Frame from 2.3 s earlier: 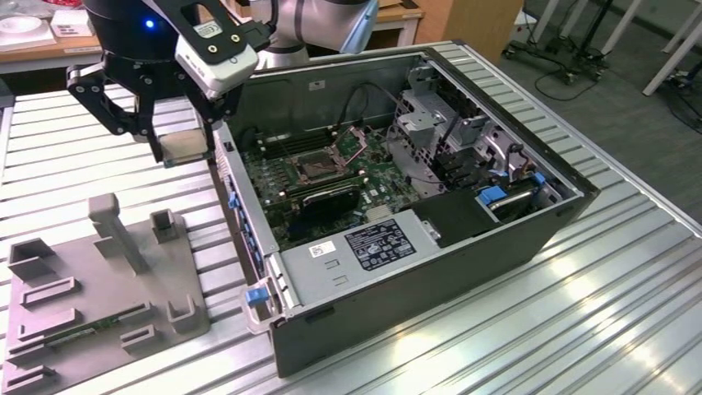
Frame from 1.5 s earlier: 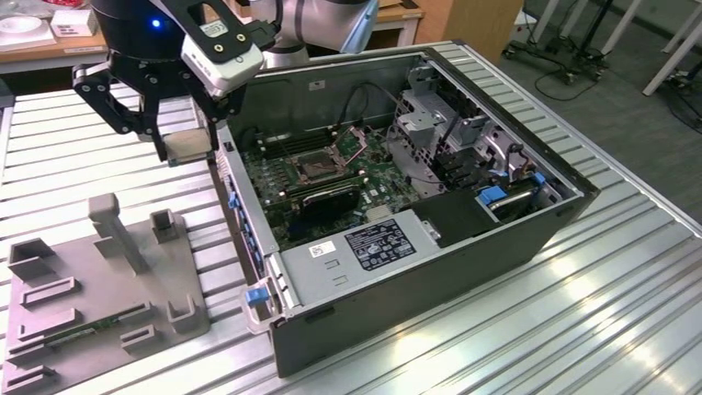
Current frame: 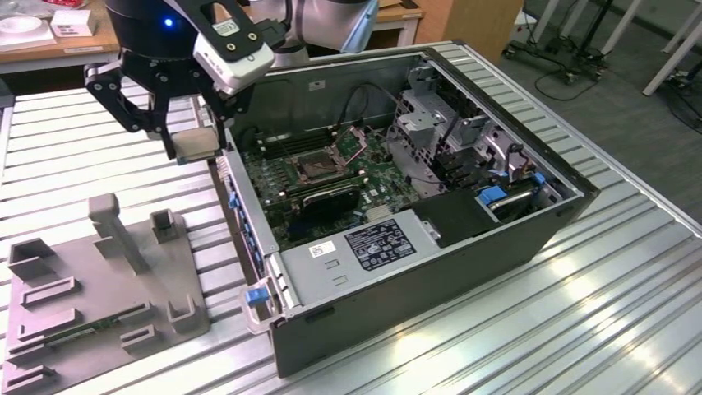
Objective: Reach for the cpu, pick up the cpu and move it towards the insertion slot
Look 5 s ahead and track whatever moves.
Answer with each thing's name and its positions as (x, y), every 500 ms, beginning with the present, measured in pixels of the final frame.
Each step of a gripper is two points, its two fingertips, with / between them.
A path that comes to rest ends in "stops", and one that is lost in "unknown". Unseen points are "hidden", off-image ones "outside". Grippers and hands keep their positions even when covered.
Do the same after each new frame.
square silver CPU: (196, 145) (199, 144) (202, 143) (205, 143) (208, 142) (211, 141) (214, 140) (218, 139) (222, 138) (226, 137) (231, 136)
gripper: (220, 144)/(177, 153) (223, 143)/(180, 152) (226, 143)/(183, 151) (228, 142)/(186, 151) (231, 142)/(189, 150) (234, 141)/(192, 149) (237, 140)/(196, 149) (241, 140)/(199, 148) (244, 139)/(203, 147) (248, 138)/(208, 146) (252, 137)/(211, 145)

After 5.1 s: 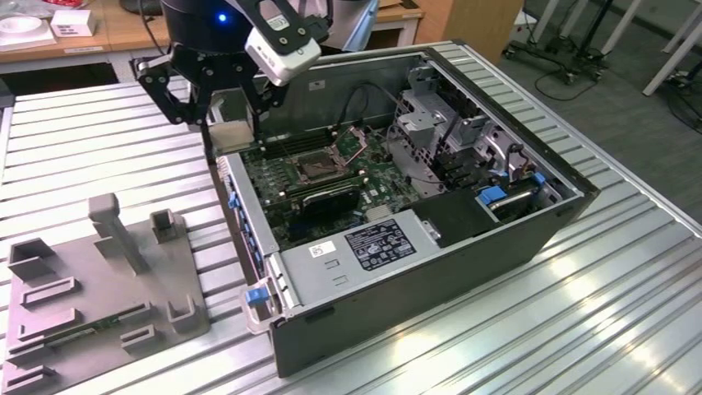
square silver CPU: (231, 136) (236, 135) (240, 135) (244, 134) (248, 133) (252, 133) (257, 131) (261, 130) (264, 129) (268, 129) (271, 128)
gripper: (252, 137)/(212, 145) (256, 136)/(216, 144) (259, 136)/(220, 144) (264, 135)/(224, 143) (268, 134)/(229, 142) (272, 133)/(233, 141) (276, 132)/(238, 140) (279, 131)/(241, 139) (282, 131)/(244, 138) (285, 130)/(248, 138) (288, 130)/(251, 137)

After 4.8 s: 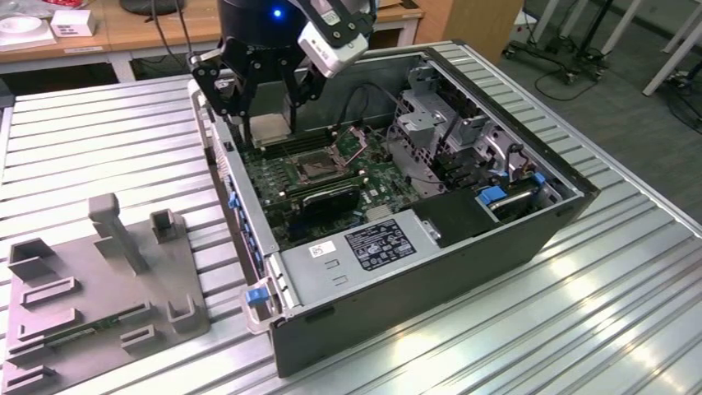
square silver CPU: (270, 128) (273, 128) (276, 128) (280, 127) (284, 126) (287, 125) (286, 123) (284, 120) stops
gripper: (287, 130)/(250, 137) (290, 129)/(253, 137) (292, 129)/(255, 136) (296, 128)/(259, 135) (300, 127)/(264, 134) (304, 126)/(268, 134) (304, 126)/(268, 133) (300, 120)/(265, 127) stops

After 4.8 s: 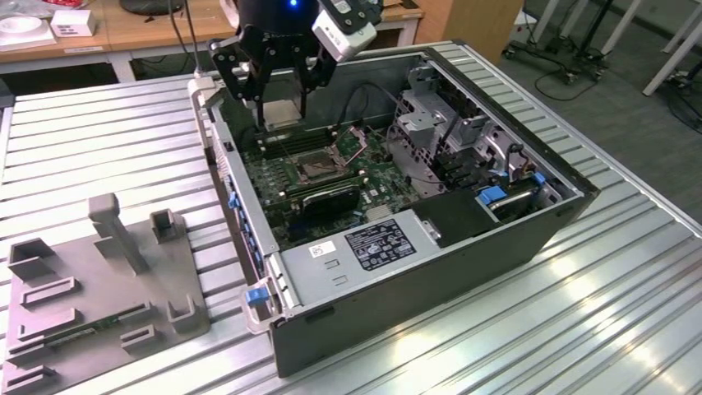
square silver CPU: (282, 115) (283, 115) (287, 113) (297, 111) (306, 108) (310, 108) (310, 108) (318, 106) (327, 105) (337, 103) (338, 101)
gripper: (297, 115)/(263, 122) (297, 115)/(263, 122) (301, 115)/(267, 121) (311, 112)/(277, 119) (323, 110)/(290, 116) (323, 110)/(290, 116) (323, 110)/(291, 116) (329, 109)/(297, 115) (339, 106)/(308, 112) (350, 104)/(319, 110) (350, 104)/(320, 109)

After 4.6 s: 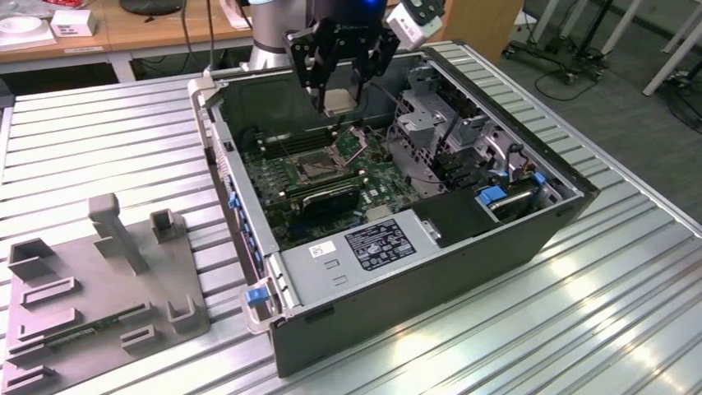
square silver CPU: (339, 102) (338, 101) (336, 99) (332, 94) (328, 89) (325, 84) (321, 79) (320, 76) (318, 72) stops
gripper: (350, 104)/(320, 110) (350, 104)/(320, 109) (349, 102)/(318, 107) (345, 97)/(315, 103) (341, 93)/(311, 98) (337, 88)/(307, 93) (332, 83)/(304, 88) (331, 79)/(303, 84) (330, 76)/(302, 81) stops

